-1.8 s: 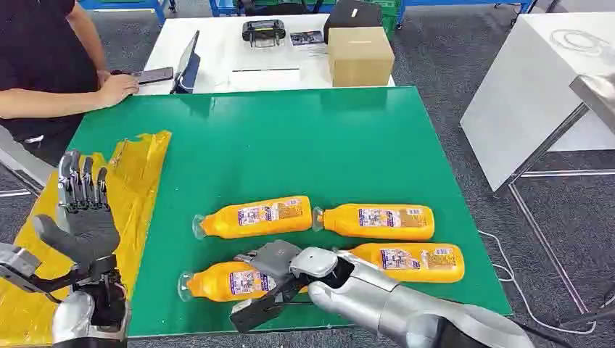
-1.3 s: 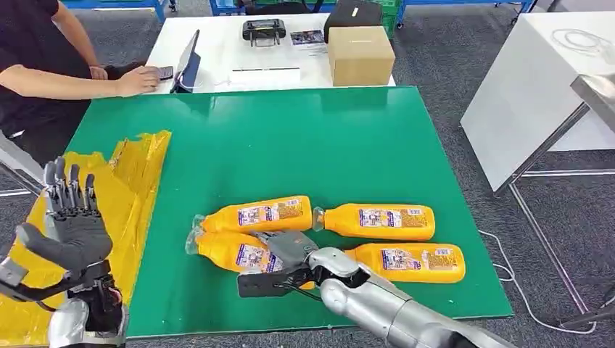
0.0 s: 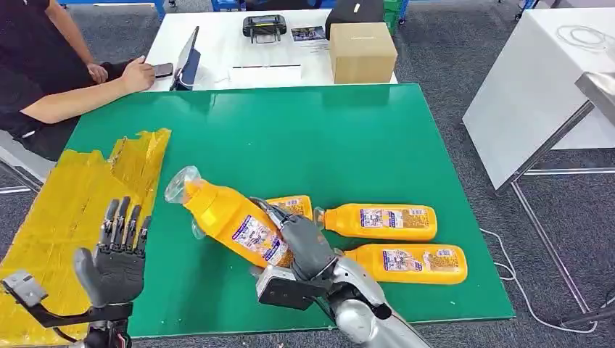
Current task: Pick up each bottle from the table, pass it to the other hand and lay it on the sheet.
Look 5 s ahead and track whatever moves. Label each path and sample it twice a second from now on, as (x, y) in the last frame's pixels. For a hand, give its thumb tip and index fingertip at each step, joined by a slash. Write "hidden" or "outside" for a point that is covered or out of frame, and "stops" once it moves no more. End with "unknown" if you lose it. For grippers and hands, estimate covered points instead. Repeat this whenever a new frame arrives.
orange detergent bottle: (235, 224) (209, 231) (181, 242) (152, 260) (147, 256) (152, 252) (134, 226) (126, 220) (122, 219) (121, 225) (122, 231)
left robot hand: (82, 251)/(114, 201) (129, 262)/(129, 216) (168, 270)/(143, 225) (171, 268)/(154, 210) (165, 262)/(154, 222) (171, 257)/(157, 221) (152, 226)/(128, 198) (141, 229)/(124, 193) (134, 242)/(128, 193) (133, 247)/(133, 196) (134, 250)/(139, 200)
right robot hand: (255, 271)/(252, 199) (239, 275)/(227, 206) (221, 283)/(201, 216) (198, 300)/(175, 233) (193, 297)/(172, 230) (195, 295)/(177, 226) (204, 265)/(196, 195) (217, 243)/(213, 178) (231, 225)/(228, 167) (244, 226)/(236, 172) (258, 232)/(242, 181)

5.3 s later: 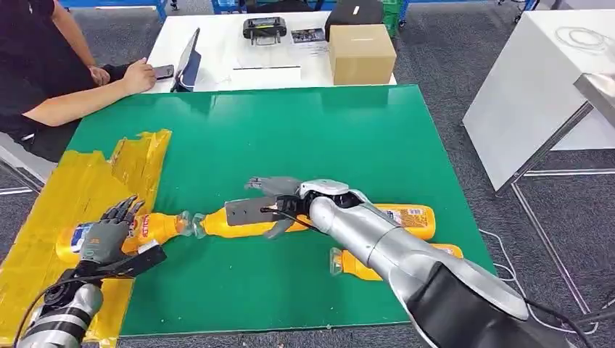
orange detergent bottle: (122, 236) (123, 236) (123, 236) (115, 235) (92, 231) hidden hidden (139, 73) stops
orange detergent bottle: (256, 217) (264, 216) (271, 217) (268, 226) (261, 205) (237, 158) (202, 172) (167, 186) (164, 191) (161, 197) (157, 198)
orange detergent bottle: (378, 221) (386, 221) (393, 221) stops
left robot hand: (135, 252)/(142, 203) (135, 236)/(146, 189) (134, 221)/(148, 175) (127, 212)/(144, 164) (111, 206)/(129, 161) (95, 207)/(111, 161) (147, 215)/(135, 157) (199, 222)/(160, 154) (198, 221)/(163, 159) (197, 220)/(165, 163) (193, 218)/(158, 170)
right robot hand: (266, 236)/(245, 186) (274, 237)/(266, 192) (282, 239)/(285, 198) (288, 243)/(291, 205) (284, 226)/(287, 189) (264, 193)/(269, 152) (239, 212)/(238, 164) (213, 231)/(206, 177) (212, 233)/(201, 180) (211, 236)/(196, 181) (213, 236)/(200, 177)
human hand on the left: (144, 60)/(155, 72) (122, 54)/(135, 65) (102, 79)/(112, 91) (90, 201)/(75, 224) (79, 211)/(60, 250) outside outside (108, 66)/(121, 74) (116, 68)/(128, 78) (122, 70)/(134, 81) (122, 70)/(134, 81)

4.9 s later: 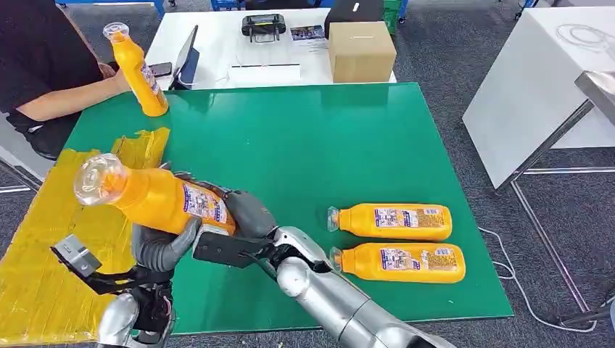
orange detergent bottle: (159, 199) (151, 192) (89, 244) (74, 262) (75, 259) (78, 261) stops
left robot hand: (196, 220)/(166, 167) (179, 208)/(123, 181) (116, 259)/(105, 214) (101, 279)/(99, 231) (96, 290)/(100, 231) (90, 294)/(97, 232) (71, 276)/(75, 215) (52, 257)/(54, 198) (41, 244)/(43, 183) (44, 239)/(49, 173) (52, 231)/(58, 167)
right robot hand: (209, 236)/(194, 181) (233, 236)/(226, 162) (275, 242)/(265, 171) (295, 241)/(280, 172) (321, 250)/(303, 183) (359, 271)/(342, 205) (387, 286)/(372, 220) (416, 301)/(402, 235) (429, 303)/(420, 242) (421, 285)/(419, 235) (410, 280)/(412, 237)
human hand on the left: (122, 70)/(134, 81) (122, 70)/(134, 81) (121, 69)/(134, 80) (123, 69)/(135, 80) (125, 70)/(137, 81) (125, 69)/(137, 81) (124, 69)/(136, 80) (123, 68)/(135, 80) (119, 64)/(132, 75) (113, 55)/(126, 64) (62, 162)/(60, 181)

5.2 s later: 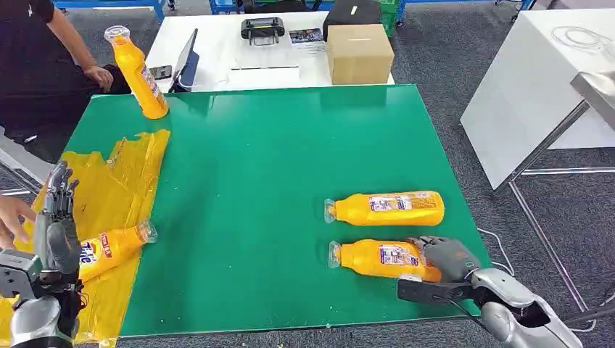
orange detergent bottle: (81, 261) (79, 249) hidden hidden (41, 90) (107, 76) (118, 76) stops
orange detergent bottle: (397, 260) (396, 259) (311, 206) (241, 165) (206, 154) (186, 167) (163, 190) (154, 202) (152, 204) (133, 218) (115, 231)
left robot hand: (56, 228)/(62, 164) (58, 219)/(65, 159) (108, 208)/(113, 153) (162, 208)/(155, 153) (206, 220)/(179, 163) (211, 222)/(182, 164) (202, 221)/(180, 154) (198, 226)/(181, 173) (196, 225)/(175, 180) (172, 237)/(153, 193) (147, 249)/(132, 207)
right robot hand: (406, 279)/(408, 239) (404, 277)/(406, 238) (328, 240)/(333, 191) (269, 211)/(274, 156) (240, 205)/(245, 150) (220, 217)/(226, 165) (200, 231)/(203, 186) (194, 238)/(195, 193) (192, 240)/(193, 195) (229, 233)/(227, 182) (267, 225)/(260, 168)
human hand on the left: (37, 217)/(27, 240) (53, 229)/(46, 258) outside outside (50, 95)/(71, 123) (100, 85)/(119, 100) (82, 65)/(98, 74) (110, 80)/(123, 88) stops

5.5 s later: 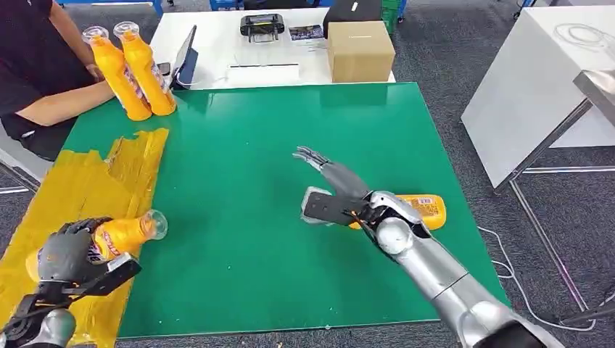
orange detergent bottle: (96, 245) (103, 252) (110, 254) (116, 251) (122, 247) (122, 246) (121, 246) (120, 244) (119, 241) hidden hidden
orange detergent bottle: (387, 212) (387, 212) (388, 213) (389, 213) (390, 213) (390, 213) (390, 213) (389, 213) (389, 213) (343, 202) (268, 184)
left robot hand: (123, 261)/(111, 220) (125, 269)/(121, 226) (127, 272)/(127, 228) (128, 269)/(127, 224) (129, 267)/(127, 219) (119, 262)/(124, 211) (106, 256)/(121, 201) (100, 245)/(121, 192) (95, 234)/(122, 183) (112, 228)/(133, 177) (144, 227)/(150, 172)
right robot hand: (304, 217)/(294, 155) (317, 220)/(300, 151) (335, 225)/(315, 157) (360, 234)/(344, 176) (385, 243)/(373, 196) (396, 241)/(388, 192) (402, 235)/(399, 183) (408, 235)/(406, 187) (413, 236)/(411, 194) (370, 233)/(373, 189) (296, 228)/(306, 177)
human hand on the left: (111, 79)/(124, 88) (112, 79)/(125, 88) (113, 80)/(127, 89) (116, 80)/(130, 89) (119, 80)/(132, 89) (99, 126)/(98, 137) (74, 183)/(55, 197) (78, 204)/(58, 222) (88, 216)/(73, 239) outside outside

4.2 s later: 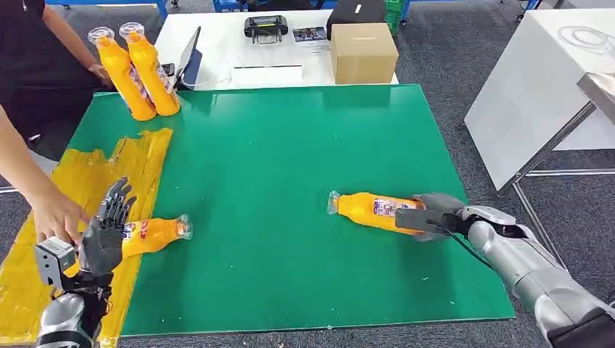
orange detergent bottle: (118, 240) hidden hidden (56, 85) (88, 75) (95, 75) (98, 75) stops
orange detergent bottle: (388, 212) (313, 195) (238, 177) (196, 175) (180, 183) (177, 198) (162, 200) (139, 192) (120, 199) (108, 228) (98, 252)
left robot hand: (93, 229)/(123, 180) (125, 228)/(140, 175) (157, 226)/(157, 170) (184, 229)/(165, 174) (195, 231)/(168, 177) (194, 229)/(170, 180) (180, 224)/(154, 178) (158, 215)/(125, 174) (140, 220)/(111, 180) (129, 246)/(118, 202) (120, 266)/(124, 219)
right robot hand: (415, 237)/(413, 197) (341, 231)/(346, 184) (266, 226)/(279, 171) (228, 229)/(241, 172) (212, 239)/(225, 184) (203, 254)/(217, 200) (214, 251)/(229, 192) (239, 236)/(256, 168) (255, 226)/(273, 152) (258, 224)/(276, 148) (260, 223)/(278, 144)
human hand on the left: (92, 221)/(79, 246) outside outside (71, 104)/(91, 119) (98, 98)/(111, 113) (99, 88)/(113, 100) (100, 84)/(113, 94) stops
human hand on the right: (112, 73)/(108, 86) (111, 73)/(106, 85) (110, 72)/(105, 85) (110, 72)/(105, 85) (110, 72)/(105, 85) (93, 49)/(96, 61) (86, 39)/(92, 51) stops

